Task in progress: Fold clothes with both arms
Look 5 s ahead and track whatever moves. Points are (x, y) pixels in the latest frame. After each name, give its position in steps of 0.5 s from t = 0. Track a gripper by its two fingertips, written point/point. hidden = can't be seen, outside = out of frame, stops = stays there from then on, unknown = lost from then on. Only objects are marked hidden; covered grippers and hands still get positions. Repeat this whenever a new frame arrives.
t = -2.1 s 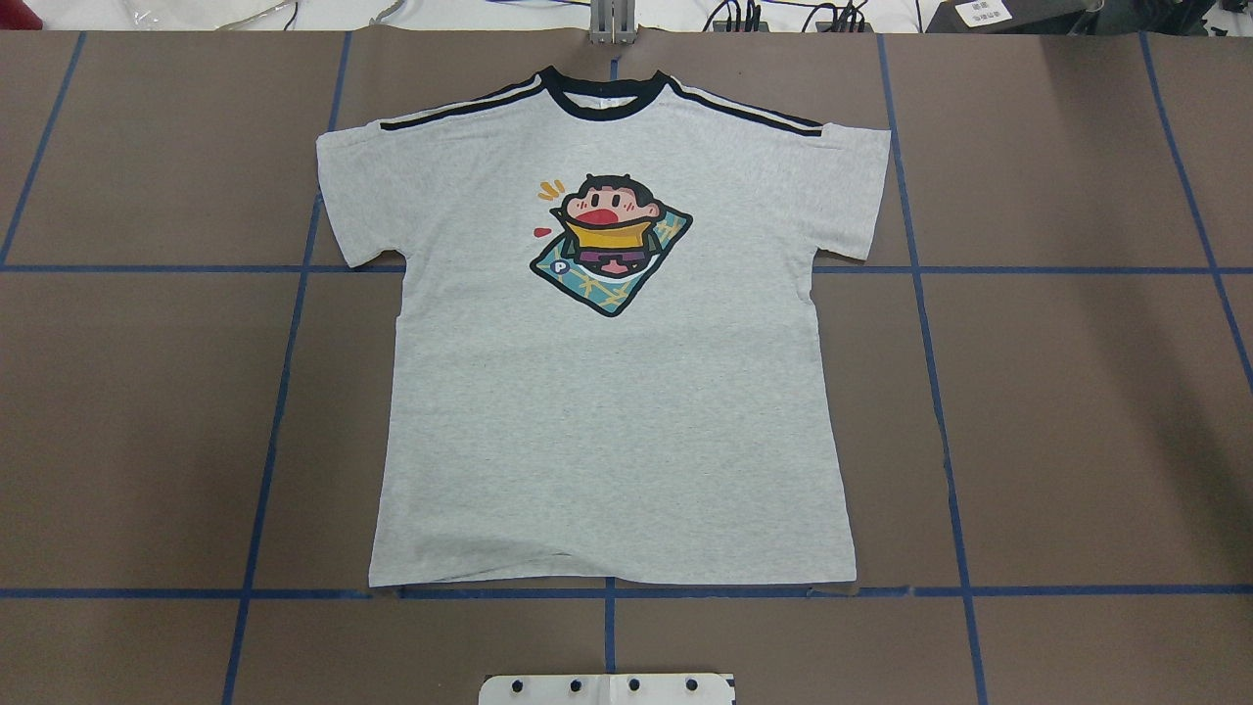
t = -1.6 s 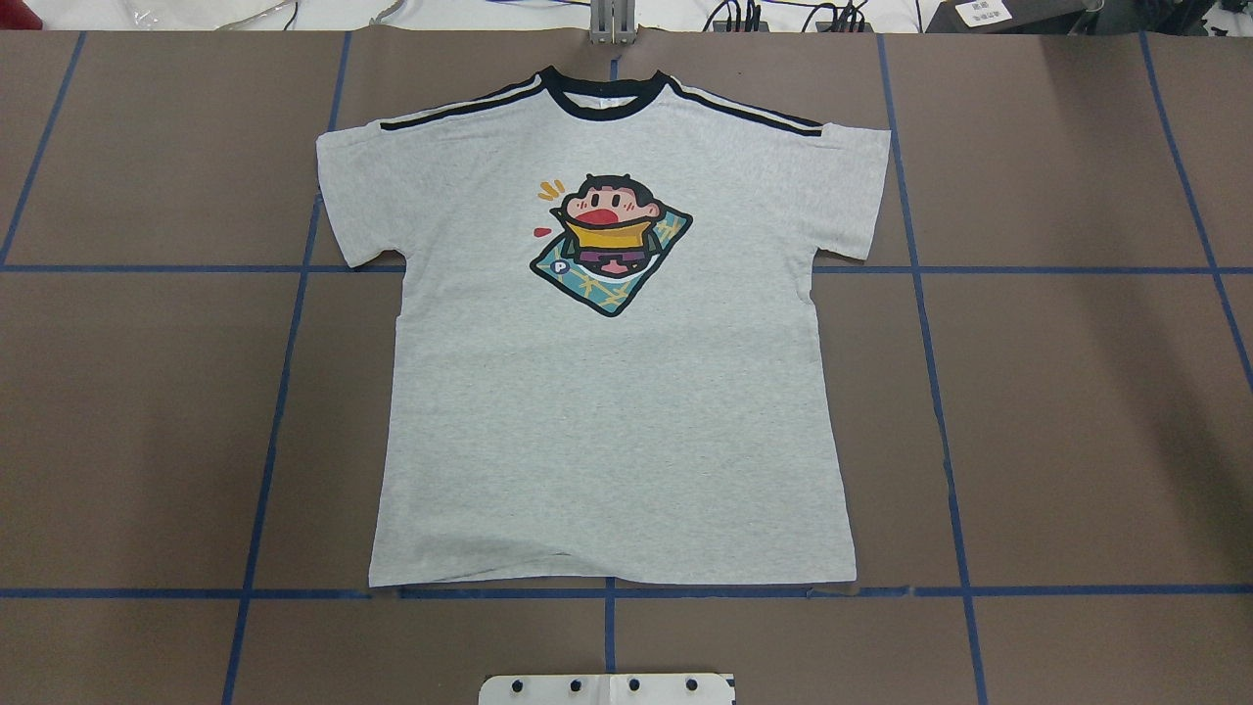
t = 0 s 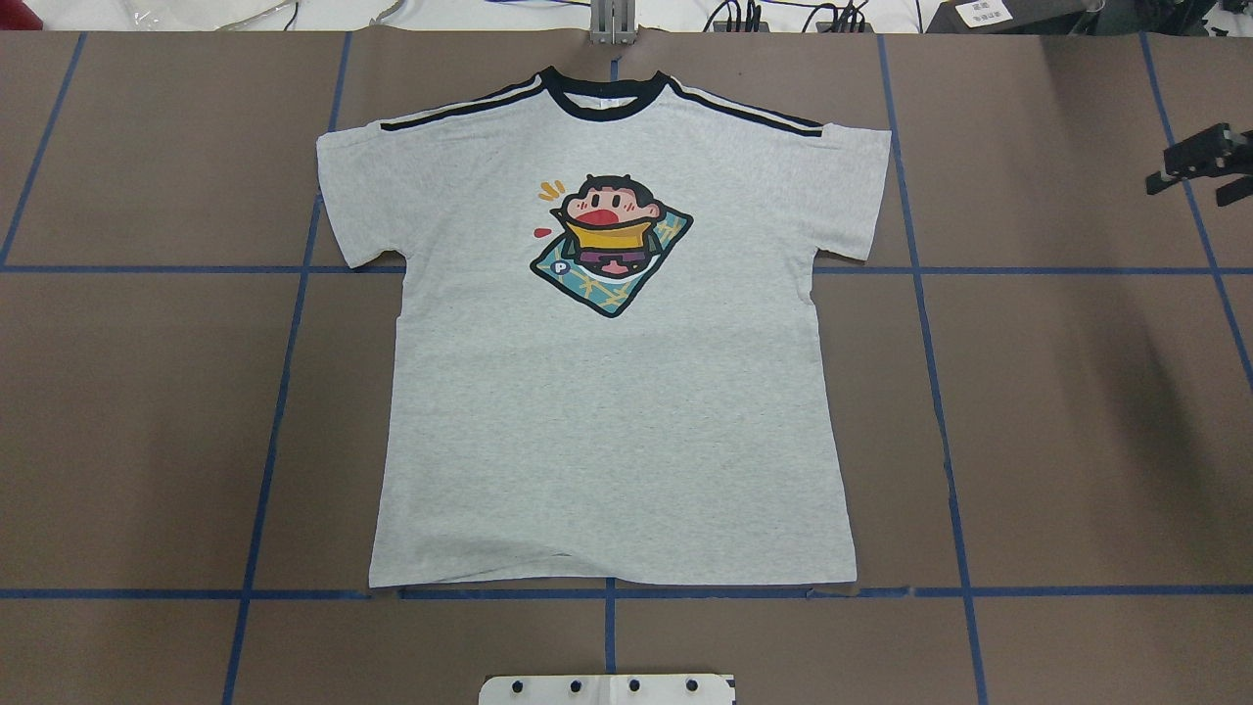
robot's right gripper: (1106, 168)/(1169, 181) (974, 110)/(1037, 126) (896, 116)/(952, 132) (871, 125)/(923, 141) (870, 130)/(904, 140) (873, 134)/(896, 141) (875, 129)/(875, 129) (791, 108)/(791, 108) (730, 120)/(730, 120) (732, 125)/(732, 125) (712, 112)/(740, 124)

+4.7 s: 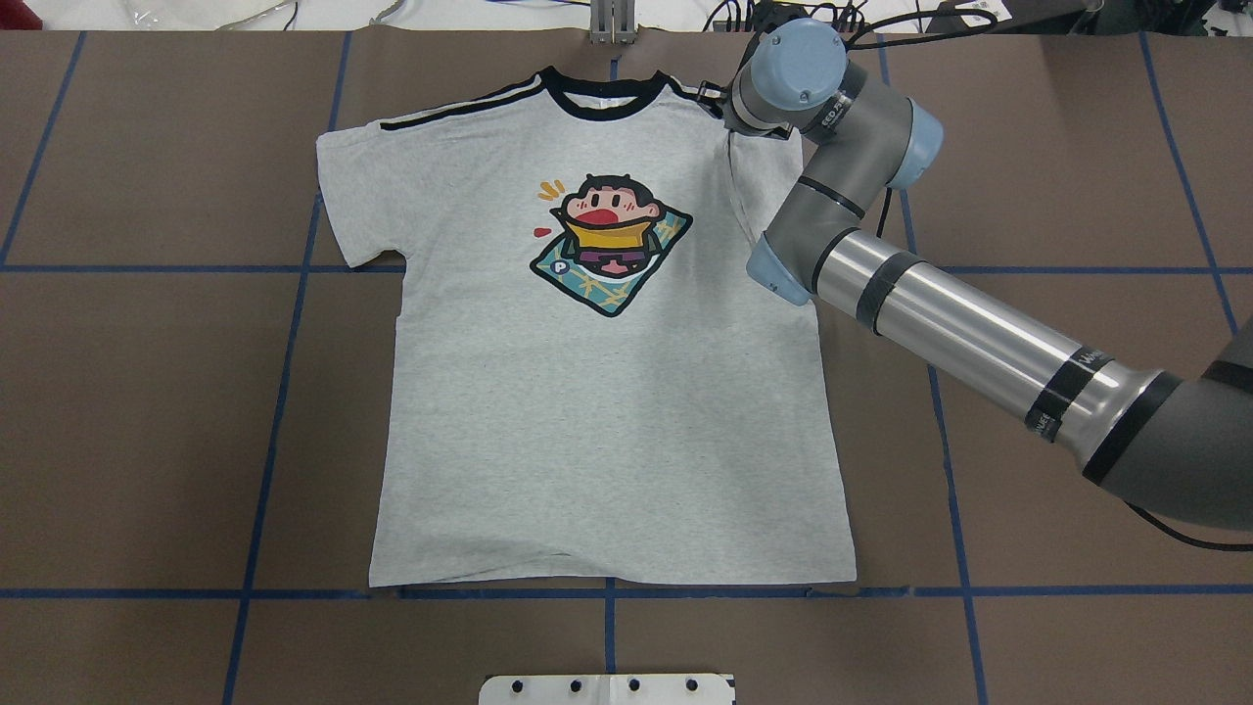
robot's left gripper: outside outside outside/(12, 170) (136, 169)/(200, 168) (233, 165)/(288, 158) (281, 153)/(327, 148) (300, 154)/(334, 152) (310, 155)/(335, 154) (325, 151)/(326, 150) (361, 126)/(361, 126) (468, 140)/(468, 140)
robot's right gripper: (730, 123)/(735, 125) (700, 108)/(742, 125) (750, 110)/(812, 141) (862, 151)/(924, 186) (901, 177)/(963, 212) (909, 178)/(972, 213) (911, 176)/(973, 211) (912, 175)/(974, 210) (913, 174)/(976, 210) stops

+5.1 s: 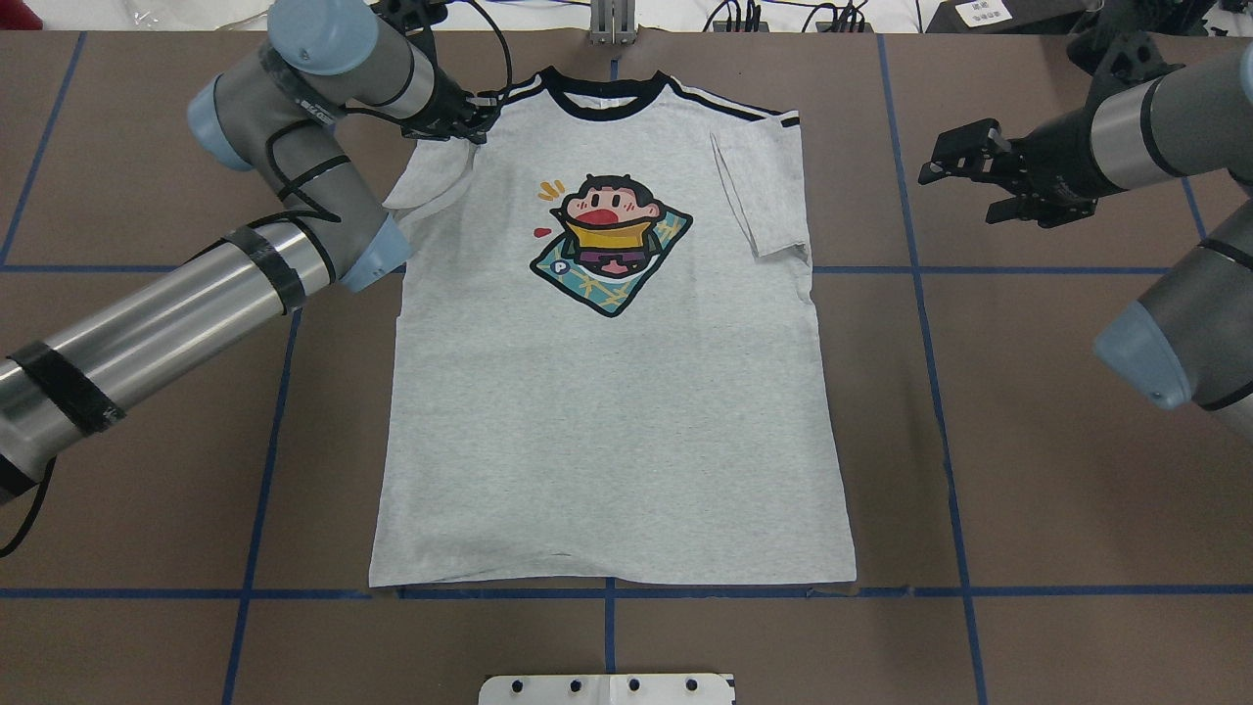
robot's left gripper: (480, 138)/(480, 138) (493, 125)/(493, 125) (485, 131)/(522, 124) (464, 169)/(508, 159) (419, 225)/(467, 214) (397, 277)/(451, 266) (388, 296)/(442, 286) (391, 296)/(446, 286) (392, 295)/(448, 285) (386, 298)/(442, 288) (382, 299)/(438, 289)
robot's right gripper: (923, 177)/(985, 213) (921, 177)/(984, 213) (904, 179)/(968, 214) (885, 213)/(956, 250) (878, 297)/(947, 345) (854, 420)/(919, 476) (851, 488)/(909, 553) (868, 532)/(920, 597) (840, 571)/(891, 630) (832, 568)/(877, 621) (836, 567)/(875, 612)

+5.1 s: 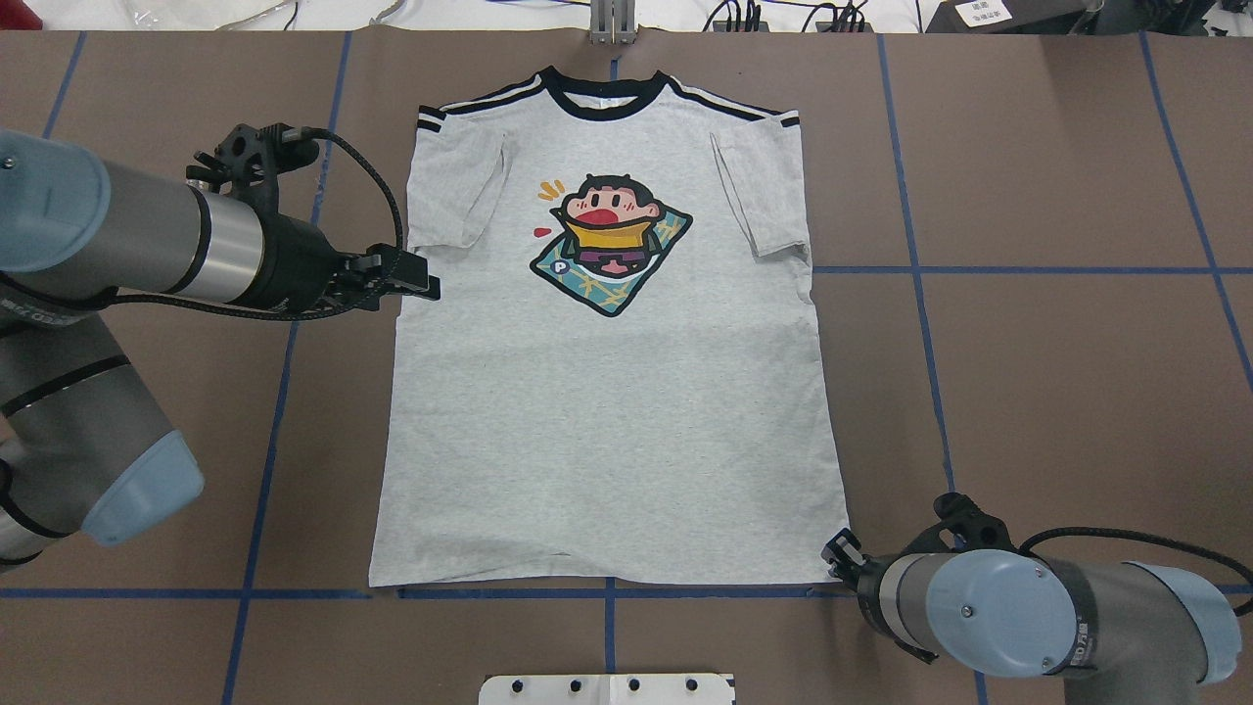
robot's left gripper: (381, 300)/(437, 290) (378, 301)/(433, 292) (372, 304)/(428, 295) (366, 322)/(422, 312) (379, 438)/(434, 421) (360, 518)/(414, 495) (359, 580)/(409, 556) (363, 585)/(403, 565) (365, 586)/(390, 573) (379, 585)/(380, 584) (394, 610)/(395, 610)
robot's right gripper: (836, 567)/(874, 612) (840, 576)/(853, 592) (841, 576)/(841, 576) (846, 565)/(847, 565) (845, 579)/(846, 579) (845, 580)/(845, 580) (846, 579)/(846, 580) (845, 578)/(846, 579) (845, 577)/(845, 577) (845, 575)/(845, 575) (853, 603)/(853, 603)

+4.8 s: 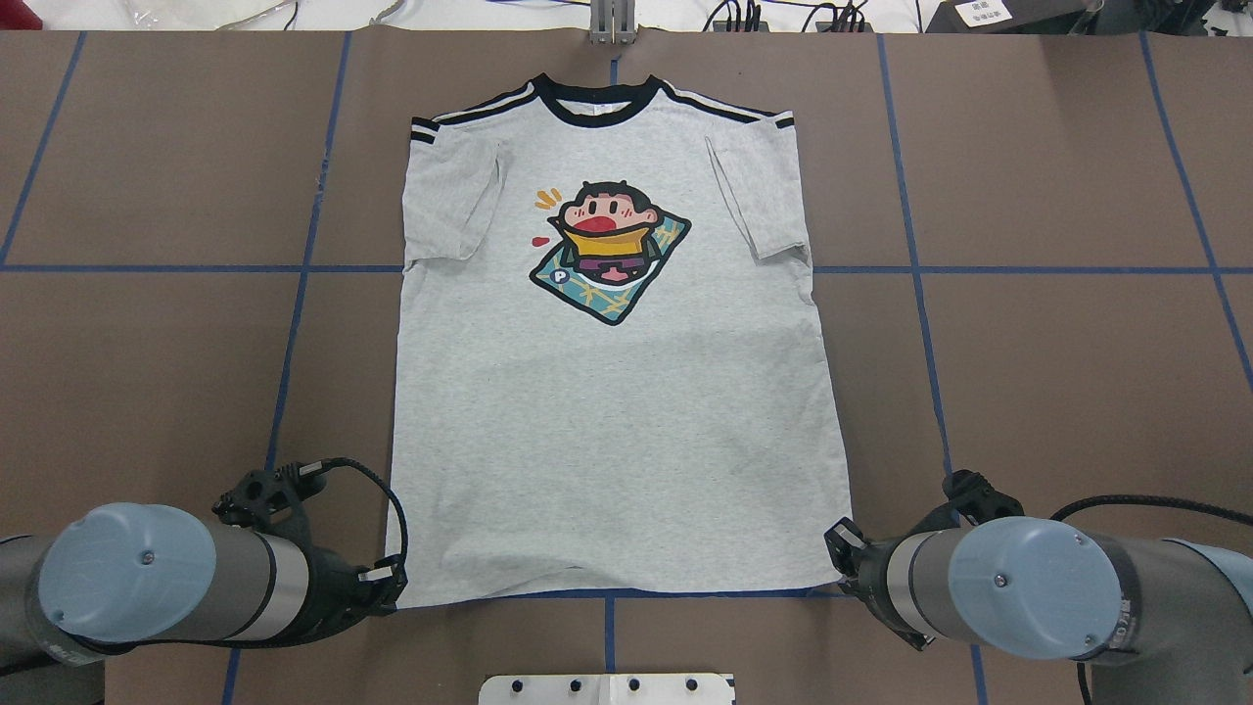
grey cartoon T-shirt: (615, 349) (626, 384) (630, 393) (629, 358) (626, 297) (622, 279) (621, 272) stops
robot's left gripper: (389, 602)/(390, 601) (397, 622)/(399, 621) (398, 626)/(400, 625) (415, 426)/(416, 425) (407, 281)/(408, 280) (405, 223)/(406, 223) (418, 200)/(419, 200) (411, 198)/(411, 198) (379, 198)/(408, 191) stops
robot's right gripper: (848, 584)/(848, 584) (869, 650)/(870, 650) (903, 615)/(903, 615) (875, 443)/(875, 443) (850, 289)/(850, 289) (820, 177)/(821, 177) (819, 167)/(819, 167) (820, 174)/(821, 175) (809, 162)/(833, 181) (802, 166)/(856, 210) (798, 276)/(845, 330)

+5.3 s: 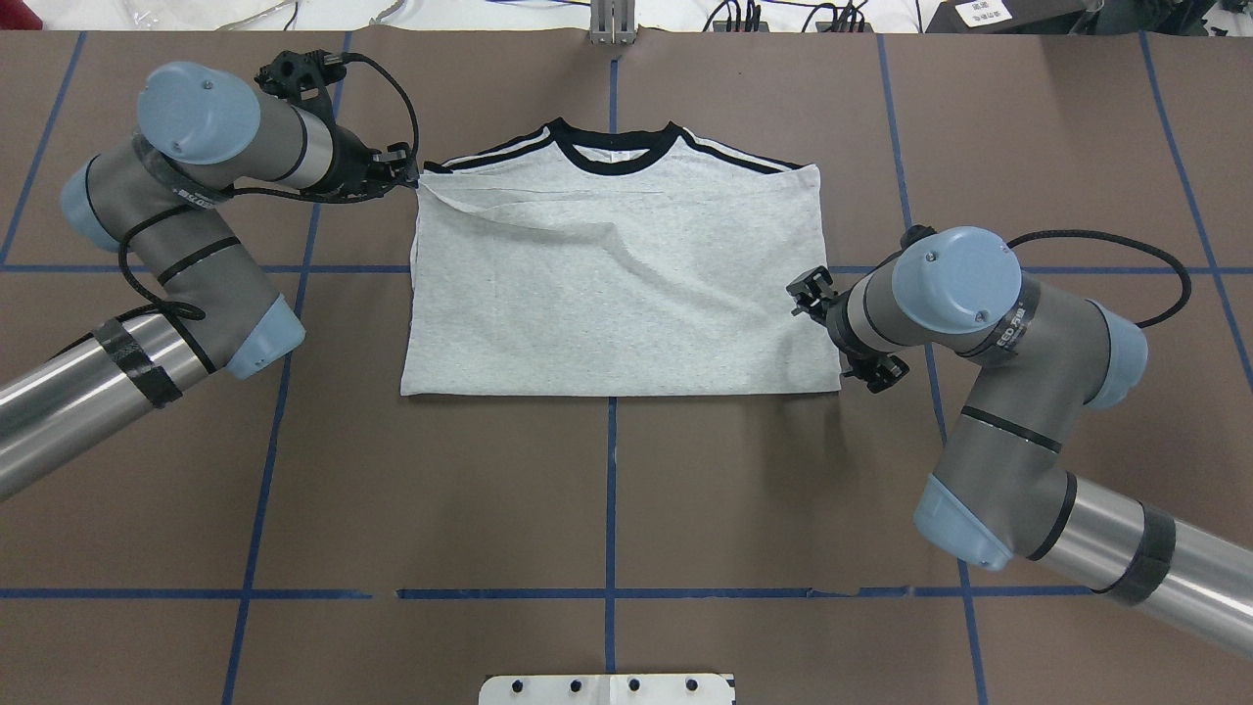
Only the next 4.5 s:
grey cartoon T-shirt: (621, 268) (621, 268) (628, 279) (636, 291) (646, 307) (720, 471) (728, 490) stops
robot's left gripper: (382, 191)/(414, 183) (382, 190)/(414, 183) (383, 189)/(415, 181) (385, 186)/(418, 177) (390, 211)/(424, 201) (397, 298)/(437, 277) (420, 399)/(463, 369) (432, 464)/(475, 433) (443, 479)/(480, 454) (453, 482)/(478, 466)
robot's right gripper: (801, 315)/(847, 370) (804, 336)/(845, 385) (823, 359)/(837, 376) (834, 374)/(836, 375) (864, 501)/(866, 503) (889, 690)/(896, 696) (862, 638)/(926, 695) (856, 373)/(914, 444) (863, 332)/(919, 399) (862, 330)/(917, 395)

